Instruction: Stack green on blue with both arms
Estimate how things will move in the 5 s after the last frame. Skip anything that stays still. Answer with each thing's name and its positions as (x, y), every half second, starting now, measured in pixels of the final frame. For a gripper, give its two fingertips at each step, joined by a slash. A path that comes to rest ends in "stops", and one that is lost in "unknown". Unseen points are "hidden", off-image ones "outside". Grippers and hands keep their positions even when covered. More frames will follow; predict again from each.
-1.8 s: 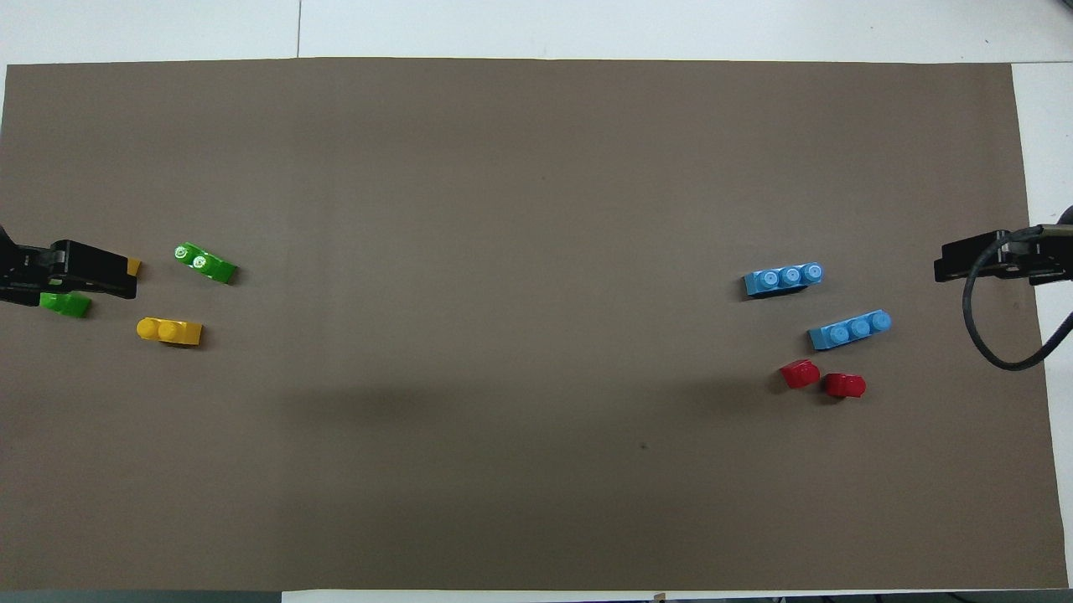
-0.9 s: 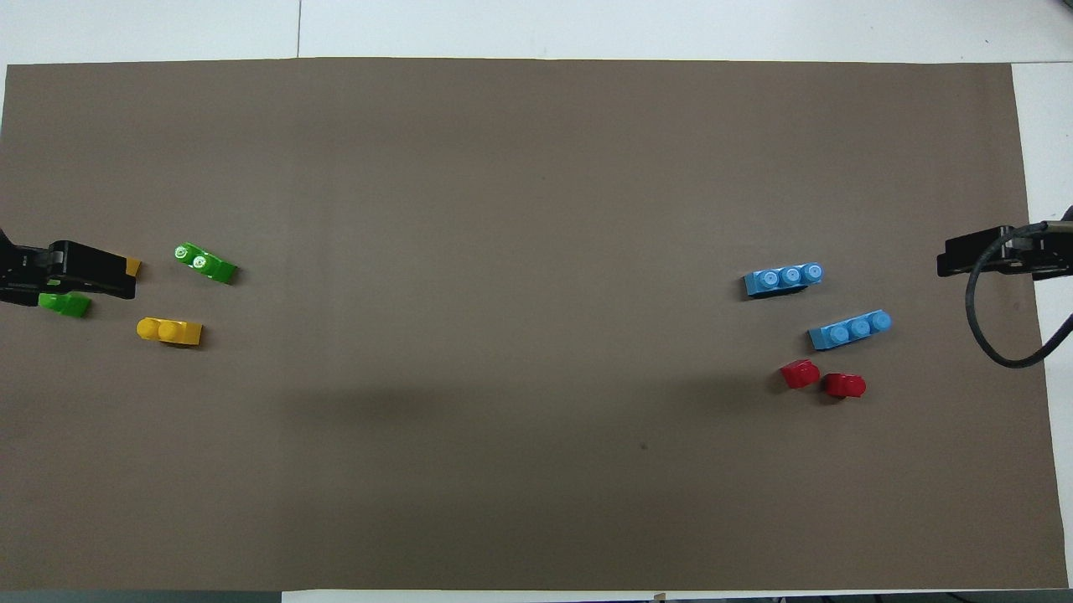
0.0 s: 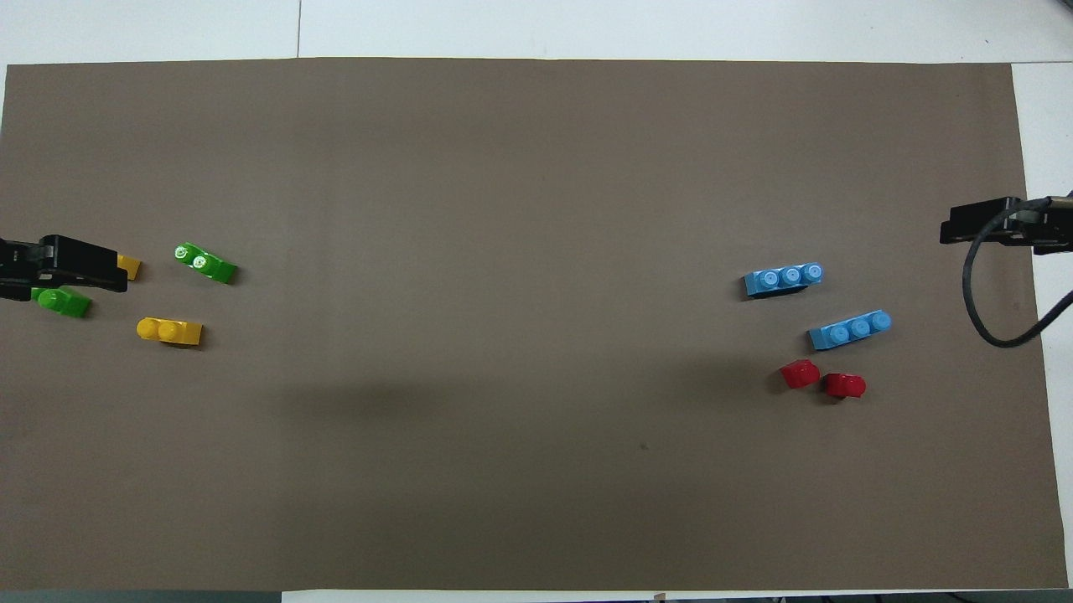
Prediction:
blue toy brick: (783, 280) (783, 280) (783, 280) (783, 280) (783, 280) (783, 280) (783, 280) (783, 280) (783, 280) (784, 278) (744, 263)
robot's left gripper: (116, 279)/(25, 289) (119, 267)/(32, 293) (137, 259)/(64, 302) (154, 238)/(102, 291) (173, 219)/(137, 275) (188, 219)/(156, 272) (198, 219)/(170, 272) (206, 226)/(179, 277) (208, 229)/(182, 278) (206, 245)/(196, 263) (207, 240)/(197, 259)
robot's right gripper: (1036, 243)/(947, 233) (946, 258)/(893, 200) (881, 263)/(863, 194) (858, 272)/(843, 206) (842, 281)/(828, 219) (827, 282)/(814, 221) (817, 296)/(802, 239) (810, 299)/(798, 242) (804, 303)/(794, 252) (793, 288)/(790, 267) (784, 267)/(780, 245)

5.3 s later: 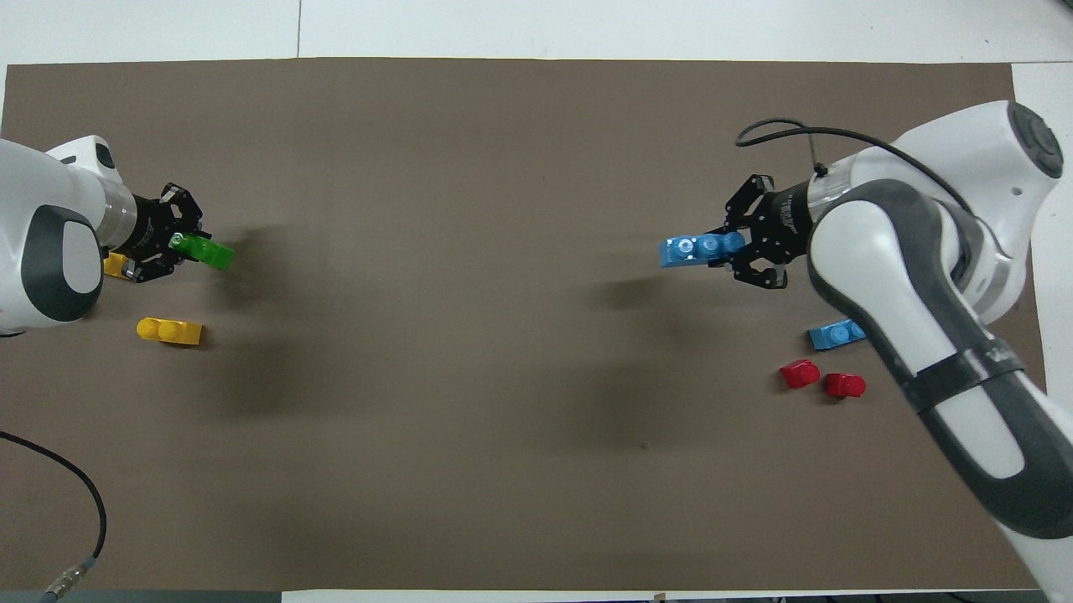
green toy brick: (203, 250) (226, 248) (281, 255) (362, 276) (423, 312) (458, 337) (476, 342) (488, 345) stops
blue toy brick: (701, 250) (600, 277) (531, 320) (514, 337) (505, 345) stops
robot's left gripper: (202, 234)/(192, 253) (220, 233)/(212, 255) (273, 239)/(268, 263) (356, 263)/(354, 288) (422, 311)/(422, 336) (452, 327)/(455, 350) (466, 328)/(469, 351) (478, 334)/(481, 357) (482, 332)/(484, 354) (480, 326)/(482, 360) (434, 290)/(436, 352)
robot's right gripper: (711, 262)/(708, 238) (608, 281)/(607, 256) (544, 336)/(544, 312) (527, 349)/(526, 326) (518, 355)/(518, 333) (519, 358)/(519, 336) (519, 356)/(519, 334) (519, 356)/(519, 334) (519, 356)/(519, 335) (519, 356)/(519, 334) (527, 375)/(527, 317)

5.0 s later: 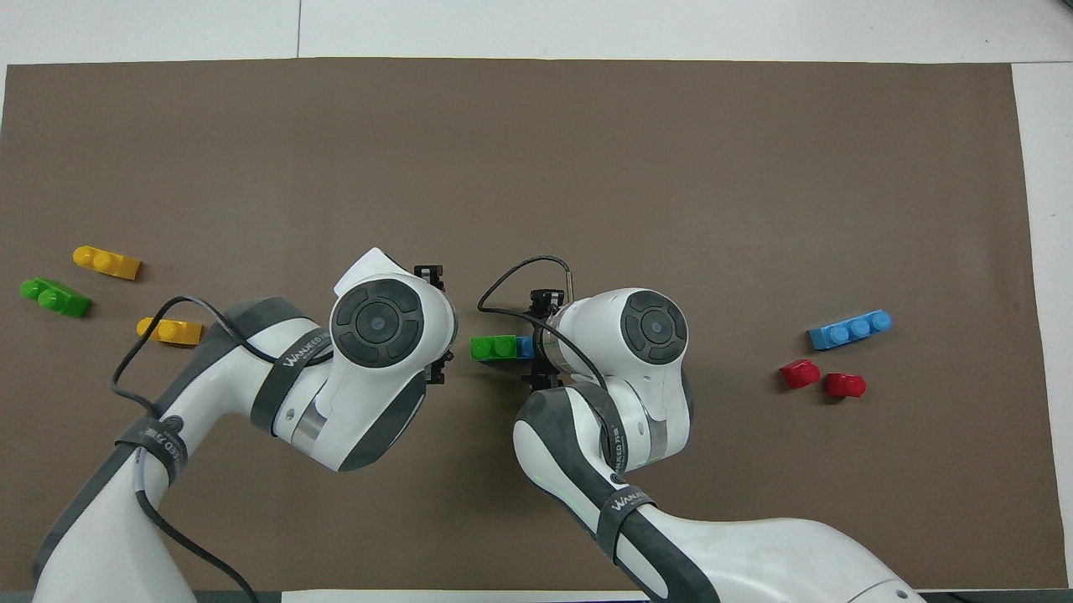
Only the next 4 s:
robot's left gripper: (436, 291)/(438, 353) (371, 278)/(364, 344) (311, 264)/(283, 327) (239, 255)/(181, 301) (164, 267)/(85, 289) (125, 268)/(38, 287) (115, 265)/(25, 278) stops
robot's right gripper: (527, 375)/(526, 317) (559, 363)/(558, 305) (697, 323)/(669, 268) (857, 297)/(796, 259) (948, 286)/(864, 277) (1009, 279)/(920, 270) (1024, 271)/(934, 263) (1030, 273)/(940, 264) (1039, 273)/(947, 269)

